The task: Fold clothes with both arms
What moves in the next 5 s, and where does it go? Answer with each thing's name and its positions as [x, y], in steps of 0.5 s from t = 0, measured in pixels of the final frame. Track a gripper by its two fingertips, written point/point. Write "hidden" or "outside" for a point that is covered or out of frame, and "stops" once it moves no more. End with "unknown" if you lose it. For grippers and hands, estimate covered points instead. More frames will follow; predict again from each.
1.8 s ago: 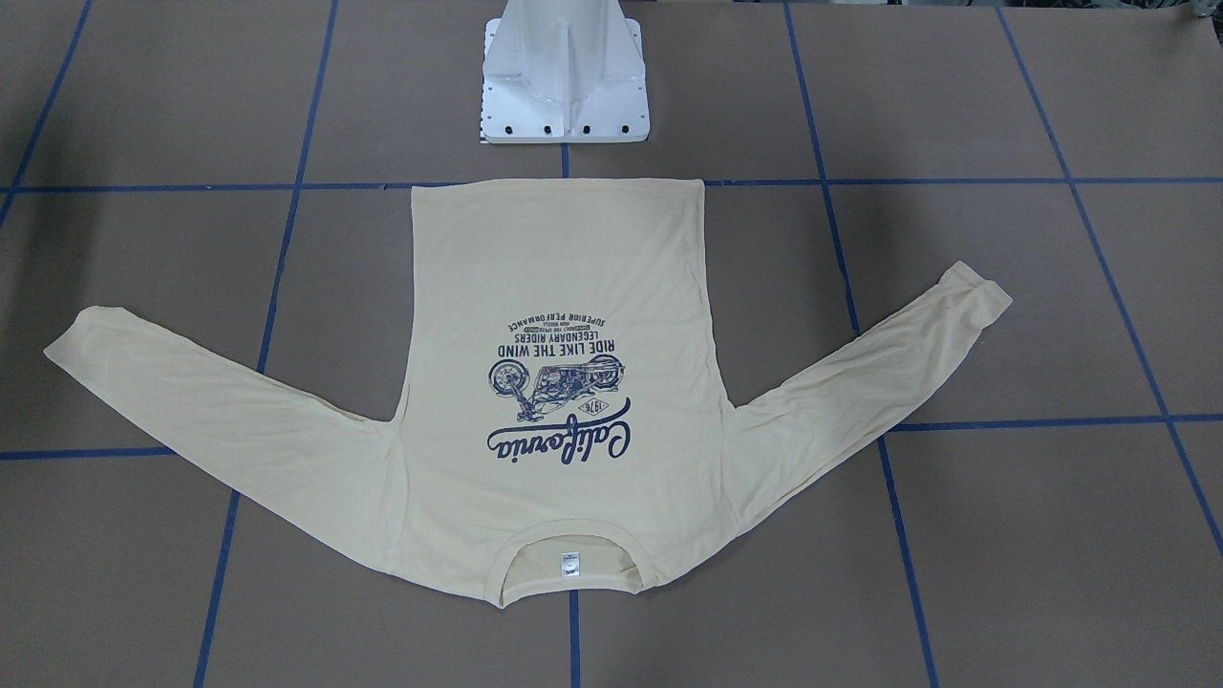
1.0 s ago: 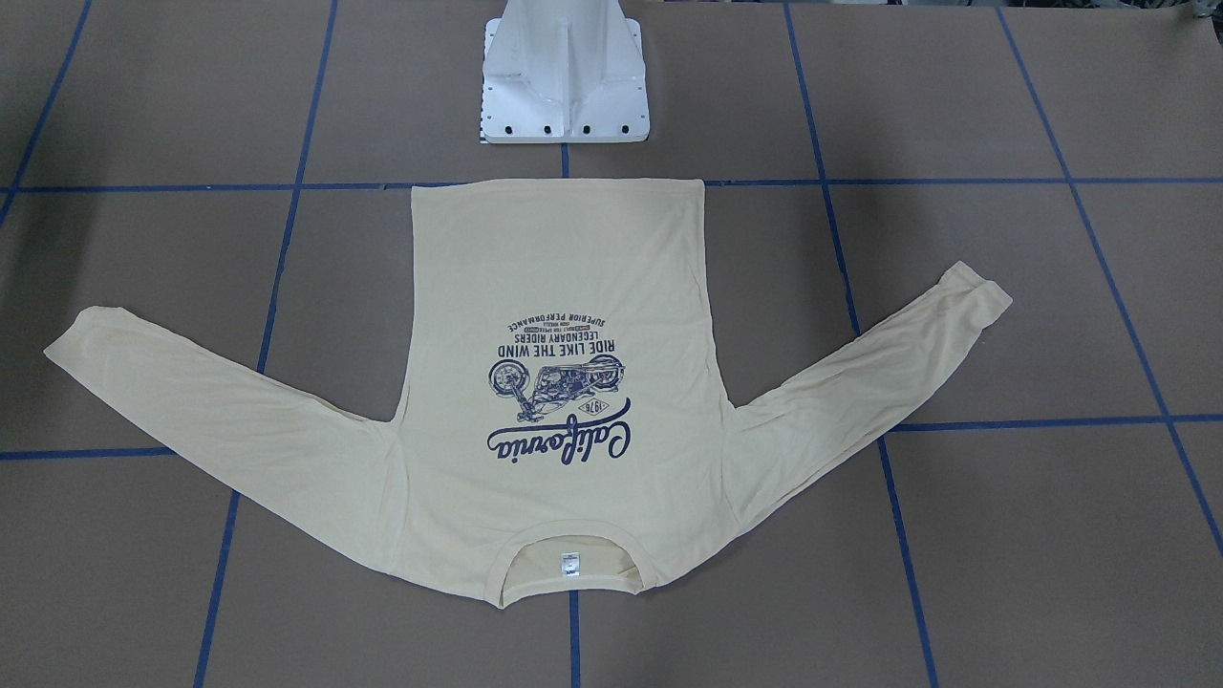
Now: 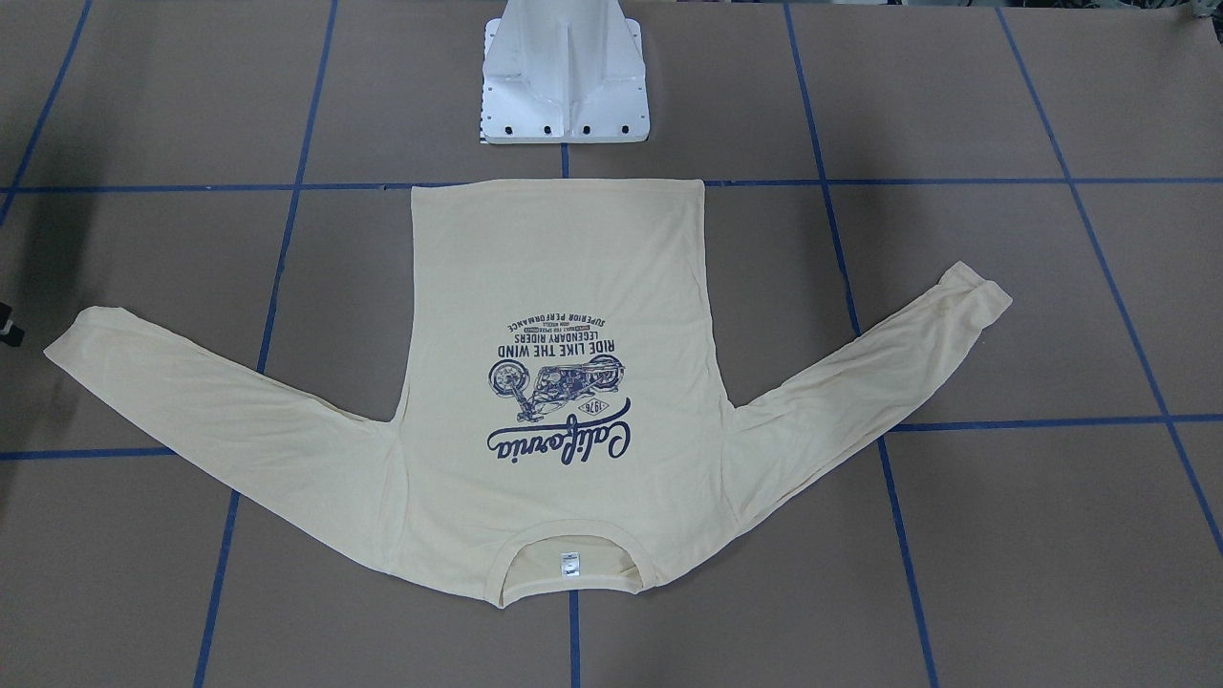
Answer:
cream long-sleeve printed shirt: [556, 399] [556, 399] [556, 399] [556, 399] [556, 399] [556, 399] [565, 400] [576, 402] [586, 403] [592, 401] [596, 398]
robot's right gripper: [19, 340]/outside [69, 353]/[5, 356] [78, 356]/[19, 358] [74, 354]/[25, 355] [66, 354]/[42, 355] [64, 350]/[63, 350] [121, 370]/[120, 370] [353, 419]/[353, 419] [588, 429]/[587, 429] [703, 379]/[702, 378] [730, 385]/[729, 385]

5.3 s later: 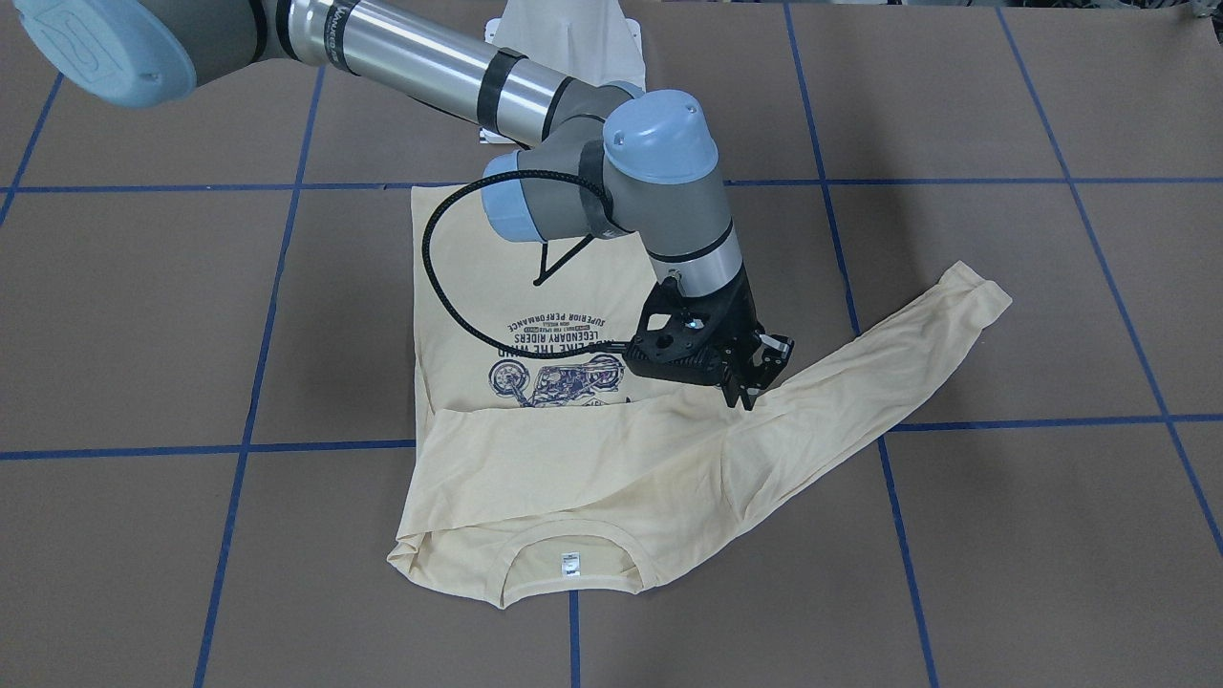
robot's left gripper: outside outside [1183, 286]/[1117, 263] [1066, 288]/[1013, 271] [1035, 299]/[992, 286] [1023, 317]/[989, 306] [1021, 314]/[993, 305] [1018, 312]/[997, 306] [1019, 308]/[1001, 303] [1009, 305]/[1006, 304] [993, 297]/[993, 297]
robot's right gripper: [746, 405]/[740, 404] [790, 413]/[734, 403] [644, 411]/[577, 394] [450, 408]/[389, 397] [421, 406]/[360, 397] [420, 407]/[359, 398] [424, 406]/[362, 398] [425, 406]/[363, 398] [425, 406]/[364, 397] [426, 405]/[365, 397] [413, 406]/[353, 397]

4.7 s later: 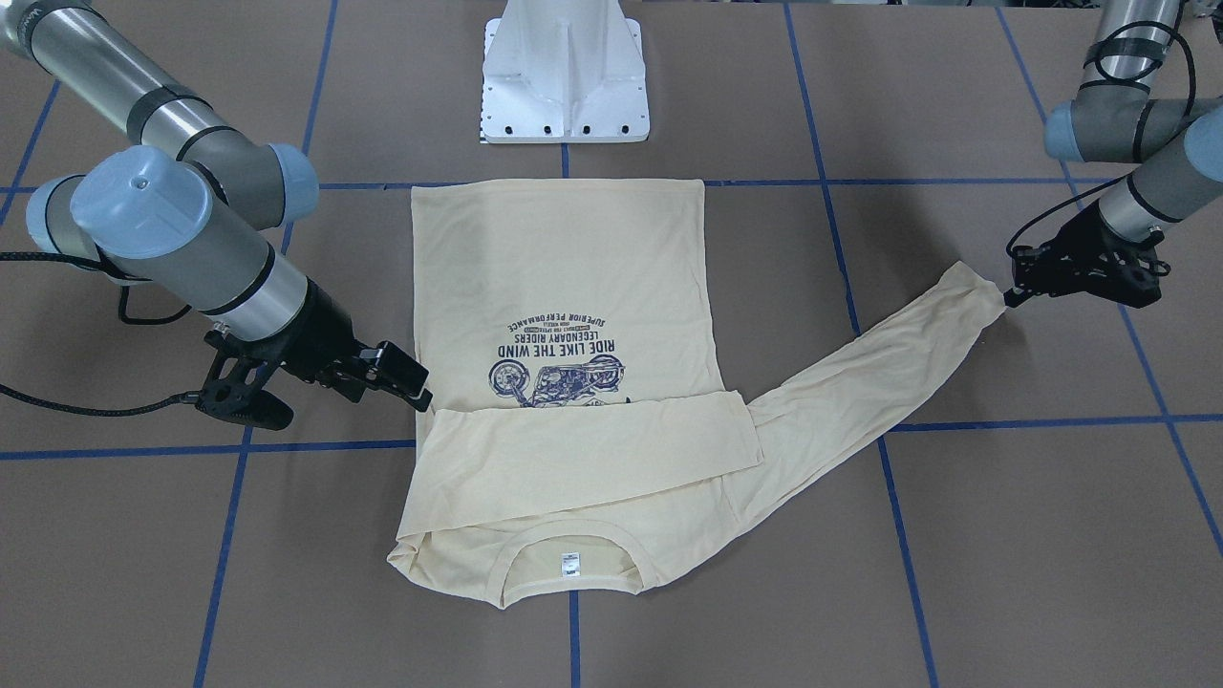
cream long-sleeve printed shirt: [598, 396] [596, 397] [593, 398] [584, 398] [574, 399] stops
robot's left gripper: [1007, 304]/[1007, 304] [976, 286]/[976, 286] [876, 306]/[876, 306] [645, 351]/[645, 351] [479, 380]/[479, 380] [422, 415]/[421, 415] [391, 413]/[390, 413] [397, 398]/[359, 401] [483, 346]/[429, 348] [599, 276]/[551, 265] [692, 256]/[648, 240]
robot's right gripper: [426, 405]/[364, 397] [390, 402]/[330, 394] [256, 393]/[199, 387] [145, 387]/[86, 383] [77, 389]/[15, 386] [71, 388]/[9, 385] [70, 390]/[8, 386] [70, 393]/[10, 388] [152, 368]/[100, 356] [313, 274]/[273, 258] [387, 216]/[354, 202]

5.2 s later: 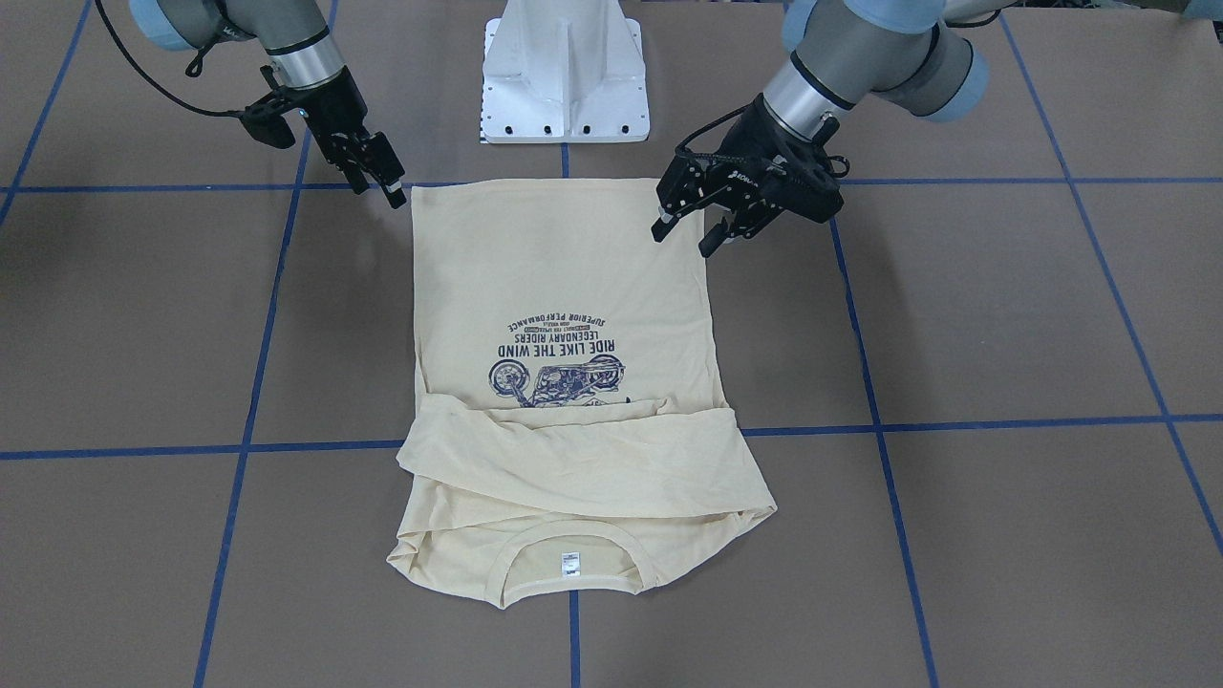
robot's right gripper: [399, 209]/[365, 195] [443, 202]/[403, 186] [446, 204]/[406, 186] [443, 204]/[406, 187] [438, 204]/[412, 191] [430, 202]/[421, 197] [429, 200]/[424, 197] [431, 200]/[423, 195] [429, 199]/[421, 194] stops

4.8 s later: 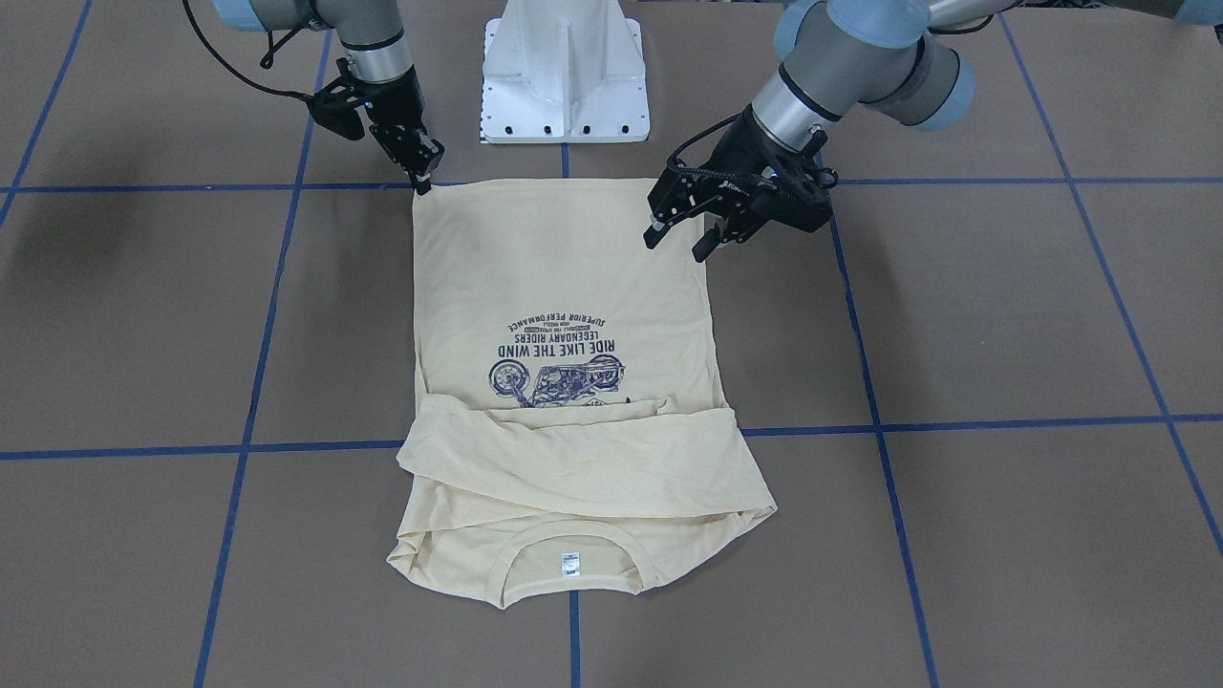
robot's left gripper: [692, 260]/[647, 246] [705, 283]/[663, 275] [717, 276]/[665, 275] [727, 235]/[675, 236] [720, 220]/[686, 222] [715, 206]/[690, 208] [717, 196]/[692, 199] stops
robot's right gripper: [425, 194]/[423, 192] [425, 186]/[424, 186] [423, 175]/[422, 175] stops

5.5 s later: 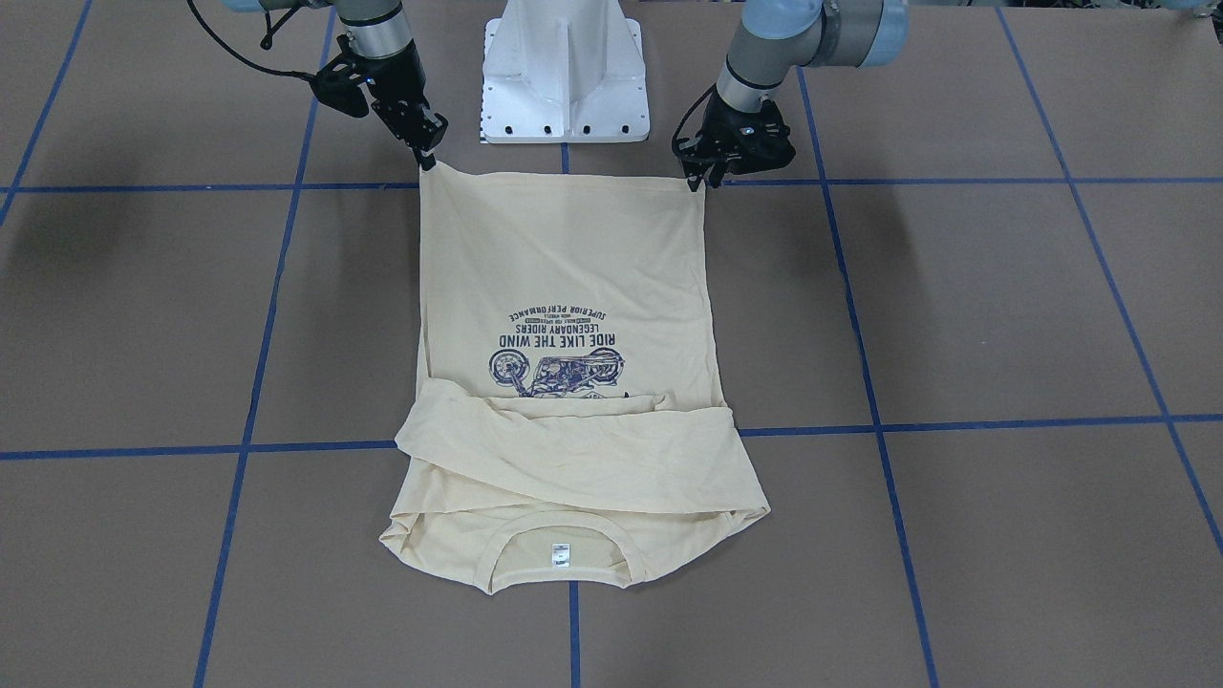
cream long-sleeve printed shirt: [569, 392] [569, 392] [569, 392] [569, 391] [569, 388] [569, 391] [569, 399] [569, 420] [568, 441] [568, 452] [568, 455]
robot's left gripper: [710, 189]/[690, 192] [708, 189]/[692, 191] [706, 188]/[691, 190] [702, 188]/[696, 189] [696, 159]/[695, 159] [704, 144]/[703, 144] [723, 256]/[722, 256] [760, 360]/[759, 360] [769, 439]/[768, 439] [765, 495]/[764, 496] [769, 509]/[768, 509]
robot's right gripper: [429, 168]/[428, 168] [430, 168]/[429, 168] [429, 168]/[429, 168] [428, 169]/[427, 169] [431, 157]/[430, 157] [418, 167]/[417, 166] [406, 255]/[406, 255] [365, 391]/[364, 390] [372, 477]/[371, 476] [383, 509]/[383, 509] [387, 508]/[386, 507]

